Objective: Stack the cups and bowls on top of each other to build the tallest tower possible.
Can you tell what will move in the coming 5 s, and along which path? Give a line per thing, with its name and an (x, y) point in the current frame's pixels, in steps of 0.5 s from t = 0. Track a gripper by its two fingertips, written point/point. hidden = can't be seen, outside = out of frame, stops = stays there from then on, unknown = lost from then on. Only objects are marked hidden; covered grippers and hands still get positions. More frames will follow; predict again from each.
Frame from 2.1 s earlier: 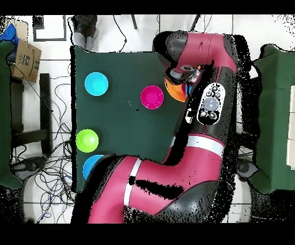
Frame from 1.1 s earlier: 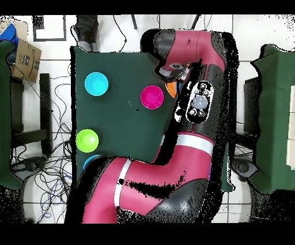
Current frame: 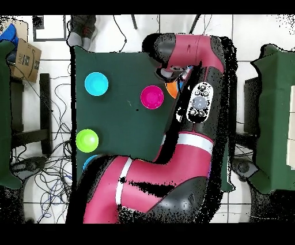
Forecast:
blue bowl: (192, 87) (192, 88) (193, 89) (193, 89) (194, 91) (195, 93) (195, 93) (195, 93) (194, 90) (192, 85) (191, 84)
gripper: (182, 78)/(182, 78) (182, 78)/(182, 78) (182, 80)/(182, 80) (183, 82)/(183, 82) (184, 84)/(184, 84) (185, 87)/(185, 87) (185, 89)/(185, 89) (185, 89)/(185, 89) (184, 87)/(184, 87) (181, 83)/(181, 83) (179, 81)/(179, 81)

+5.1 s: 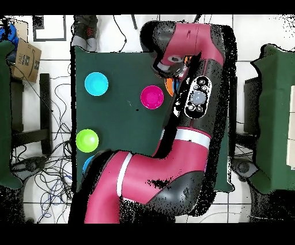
blue bowl: (191, 84) (191, 86) (192, 89) (192, 89) (192, 89) (193, 90) (192, 91) (191, 91) (192, 88) (194, 87) (195, 88)
gripper: (179, 81)/(179, 81) (180, 82)/(180, 82) (181, 84)/(181, 84) (181, 84)/(181, 84) (180, 83)/(183, 85) (177, 82)/(186, 86) (178, 81)/(186, 84) (178, 78)/(186, 82) (182, 79)/(182, 79) stops

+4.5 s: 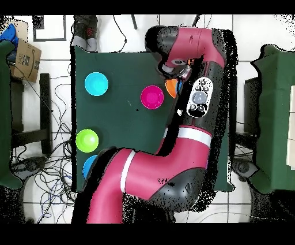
blue bowl: (194, 87) (195, 88) (197, 88) (198, 88) (198, 88) (198, 88) (198, 88) (198, 88) (198, 88) (193, 95) (193, 95)
gripper: (183, 80)/(183, 80) (184, 80)/(184, 80) (186, 80)/(186, 80) (187, 80)/(187, 80) (187, 80)/(187, 80) (187, 80)/(187, 80) (187, 80)/(187, 80) (187, 79)/(187, 79) (187, 79)/(187, 79) (183, 77)/(192, 80) (183, 76)/(192, 80)

